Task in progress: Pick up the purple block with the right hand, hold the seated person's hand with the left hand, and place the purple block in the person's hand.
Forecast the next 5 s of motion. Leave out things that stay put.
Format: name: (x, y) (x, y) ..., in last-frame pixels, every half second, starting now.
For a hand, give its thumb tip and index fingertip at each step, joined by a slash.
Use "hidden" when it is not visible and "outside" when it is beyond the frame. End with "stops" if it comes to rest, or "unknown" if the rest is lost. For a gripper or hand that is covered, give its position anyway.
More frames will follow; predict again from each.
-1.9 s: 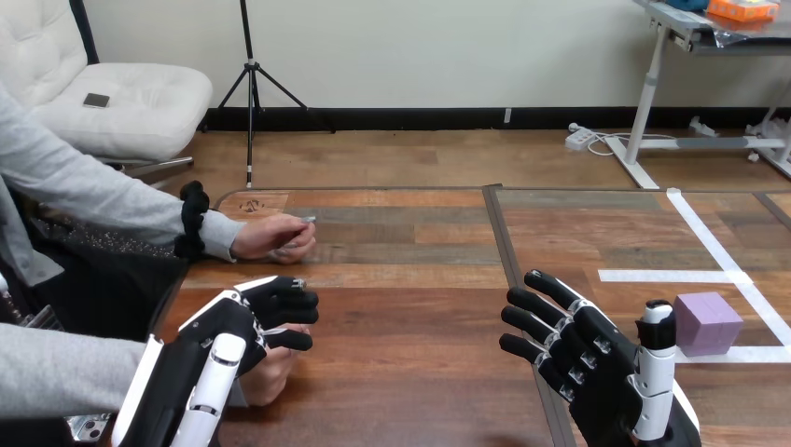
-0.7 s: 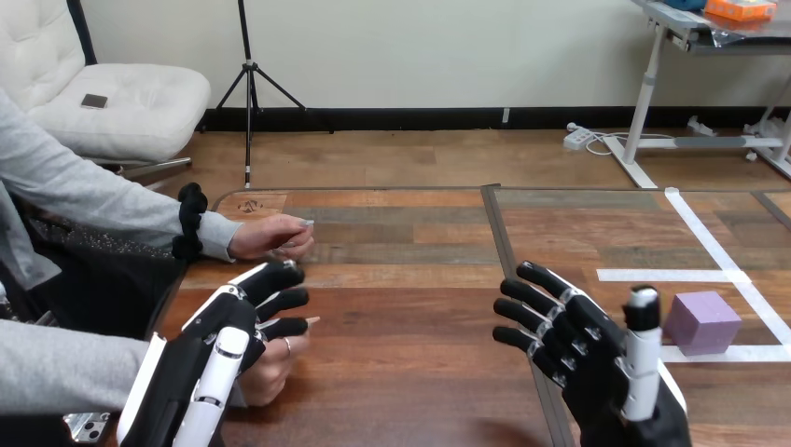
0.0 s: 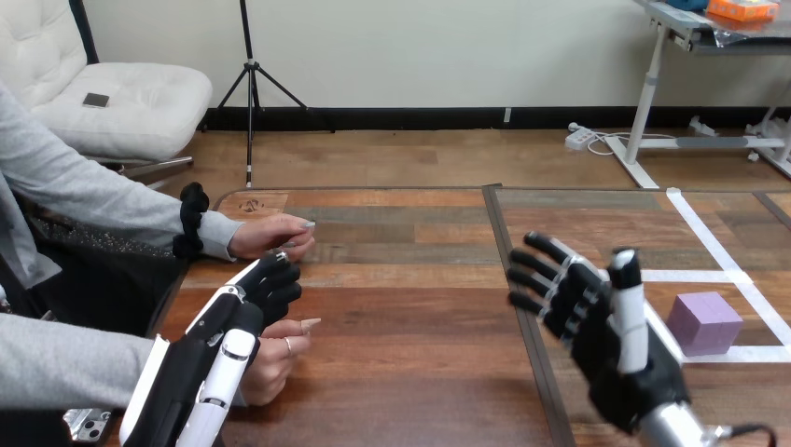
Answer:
left robot hand: (250, 309)/(284, 257) (250, 309)/(285, 258) (246, 309)/(283, 258) (242, 309)/(282, 258) (242, 309)/(283, 258) (245, 309)/(291, 259) (249, 309)/(300, 261) stops
right robot hand: (623, 252)/(526, 237) (649, 214)/(570, 206) (667, 190)/(612, 184) (682, 171)/(653, 165) (683, 173)/(694, 162) (686, 196)/(723, 178) (690, 224)/(750, 198) (689, 249)/(761, 217) (673, 281)/(747, 245) (661, 305)/(732, 265) (656, 317)/(723, 271)

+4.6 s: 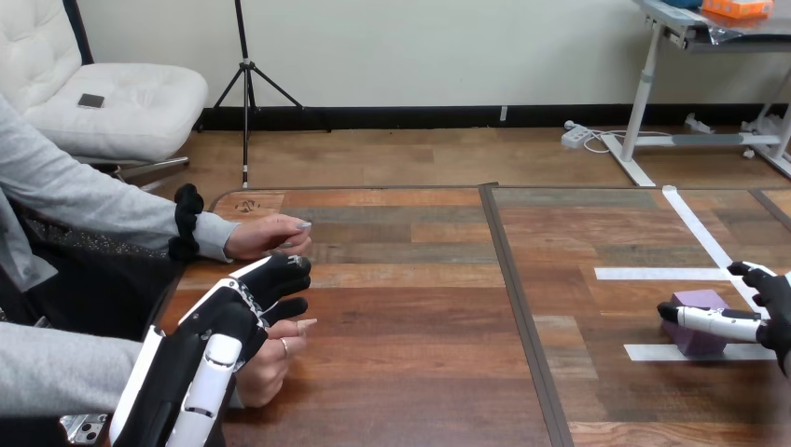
purple block: (703, 322) (703, 322) (703, 322) (700, 323) (697, 324) (691, 325) (672, 327) (661, 327) (651, 326) (633, 320) (609, 306)
left robot hand: (241, 311)/(305, 262) (241, 314)/(304, 264) (236, 312)/(302, 265) (233, 312)/(301, 266) (231, 312)/(300, 266) (229, 311)/(299, 267) (229, 309)/(299, 266) (227, 307)/(297, 264) (241, 310)/(301, 270) (255, 313)/(300, 274) (273, 328)/(285, 268)
right robot hand: (659, 309)/(729, 268) (655, 319)/(722, 272) (655, 326)/(718, 274) (658, 332)/(711, 280) (660, 337)/(703, 286) (658, 343)/(693, 291) (638, 345)/(672, 293) (627, 346)/(660, 294) (617, 343)/(650, 292) (600, 337)/(633, 286) (578, 323)/(611, 273)

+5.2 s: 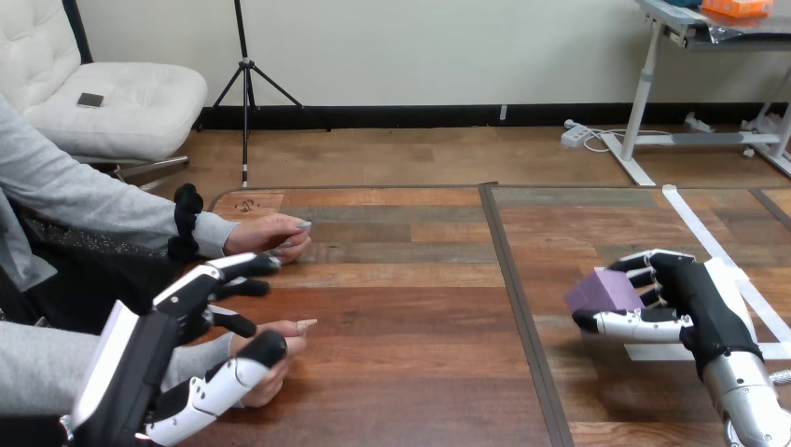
purple block: (604, 301) (602, 278) (599, 268) (595, 261) (594, 255) (593, 249) (592, 249) (590, 248) (588, 244) stops
left robot hand: (279, 338)/(278, 263) (287, 362)/(241, 235) (282, 386)/(233, 241) (272, 404)/(236, 253) (261, 403)/(238, 266) (251, 404)/(239, 278) (248, 412)/(240, 292) (247, 415)/(237, 297) (245, 419)/(243, 304) (242, 405)/(252, 302) (241, 397)/(248, 312)
right robot hand: (573, 317)/(608, 268) (572, 295)/(606, 245) (568, 287)/(600, 234) (565, 281)/(597, 227) (565, 275)/(596, 220) (565, 270)/(594, 214) (564, 270)/(593, 214) (562, 269)/(592, 212) (561, 265)/(589, 208) (559, 261)/(589, 203) (560, 260)/(590, 200)
person's right hand: (315, 321)/(304, 342) (316, 321)/(307, 342) (317, 322)/(307, 342) (320, 324)/(309, 344) (326, 330)/(314, 350) (334, 335)/(318, 356) (341, 339)/(324, 359) (345, 343)/(329, 362) (349, 348)/(331, 365) (355, 353)/(335, 368) (356, 355)/(336, 370)

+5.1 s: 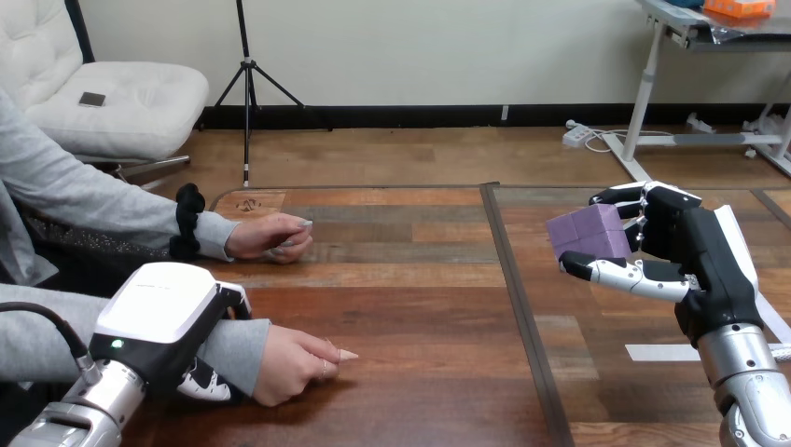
purple block: (588, 238) (588, 238) (588, 237) (589, 235) (588, 233) (578, 233) (546, 241) (502, 247) (471, 236) (456, 244) (443, 257)
left robot hand: (241, 395)/(246, 316) (240, 389)/(236, 316) (240, 388)/(235, 315) (240, 387)/(232, 313) (241, 384)/(229, 309) (246, 371)/(230, 297) (258, 346)/(237, 270) (274, 321)/(248, 245) (289, 310)/(259, 234) (295, 305)/(265, 230) (300, 302)/(270, 228)
right robot hand: (561, 259)/(591, 200) (561, 259)/(591, 200) (561, 259)/(591, 200) (562, 256)/(592, 198) (561, 254)/(591, 196) (552, 254)/(582, 196) (521, 262)/(551, 205) (477, 266)/(509, 213) (447, 254)/(481, 202) (434, 262)/(467, 210) (422, 275)/(453, 222)
person's right hand: (356, 356)/(336, 370) (356, 353)/(337, 369) (356, 351)/(336, 367) (355, 347)/(336, 364) (355, 338)/(339, 358) (357, 311)/(363, 349) (359, 256)/(394, 343) (365, 205)/(399, 331) (377, 191)/(413, 322) (383, 185)/(425, 323) (388, 183)/(435, 326)

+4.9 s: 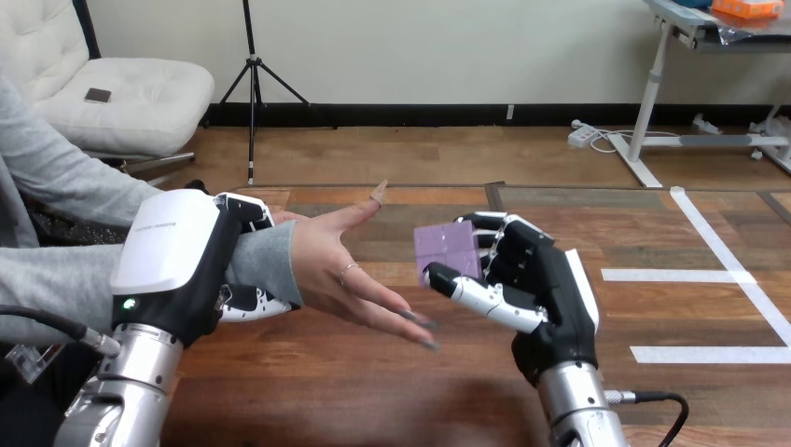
purple block: (447, 254) (426, 265) (408, 264) (406, 262) (405, 260) (405, 256) (405, 256) (410, 249) (421, 225) (429, 216) (428, 201)
left robot hand: (299, 303)/(269, 228) (302, 298)/(272, 225) (304, 295)/(277, 222) (306, 295)/(280, 222) (308, 294)/(282, 221) (311, 293)/(285, 219) (313, 293)/(287, 219) (316, 289)/(294, 209) (325, 283)/(300, 191) (338, 286)/(307, 191) (353, 295)/(310, 198)
right robot hand: (426, 272)/(457, 220) (405, 286)/(435, 231) (389, 289)/(419, 227) (388, 289)/(418, 225) (388, 287)/(417, 221) (387, 284)/(416, 216) (387, 283)/(415, 215) (395, 270)/(424, 212) (415, 242)/(439, 207) (448, 229)/(441, 215) (499, 223)/(455, 220)
person's right hand: (386, 183)/(435, 326) (395, 184)/(433, 327) (417, 225)/(418, 340) (418, 227)/(416, 340) (418, 224)/(413, 341) (415, 216)/(407, 341) (414, 215)/(400, 343) (419, 215)/(405, 330) (428, 186)/(414, 290) (433, 177)/(424, 267) (423, 165)/(417, 220)

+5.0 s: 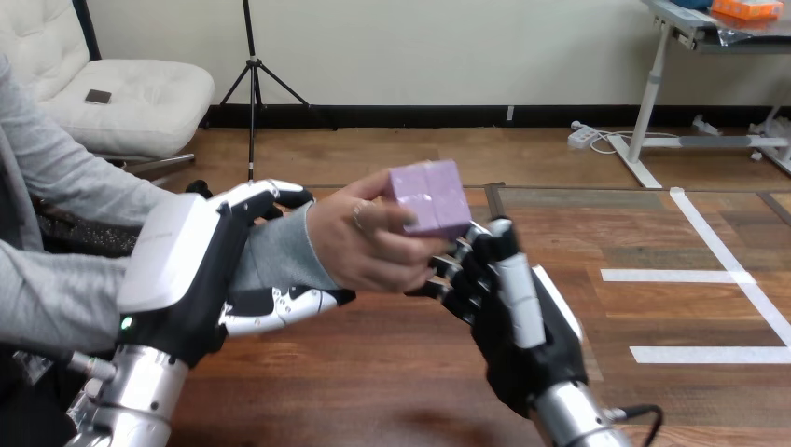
purple block: (428, 201) (416, 210) (397, 266) (373, 334) (348, 326) (328, 320) stops
left robot hand: (353, 295)/(310, 198) (354, 315)/(315, 217) (343, 319)/(309, 229) (315, 313)/(294, 233) (253, 302)/(269, 223) (192, 296)/(241, 219) (147, 309)/(215, 235) (157, 325)/(226, 259) (177, 326)/(245, 262) (196, 327)/(264, 264) (211, 327)/(279, 267)
right robot hand: (499, 223)/(455, 220) (539, 233)/(461, 224) (566, 243)/(470, 230) (585, 252)/(484, 235) (611, 256)/(505, 236) (635, 262)/(524, 240) (651, 276)/(534, 251) (660, 285)/(541, 255) (667, 287)/(544, 252) (673, 288)/(547, 248) (679, 289)/(550, 246)
person's right hand: (423, 165)/(417, 220) (405, 186)/(411, 240) (388, 245)/(411, 302) (369, 310)/(409, 369) (341, 299)/(382, 352) (319, 290)/(362, 338) stops

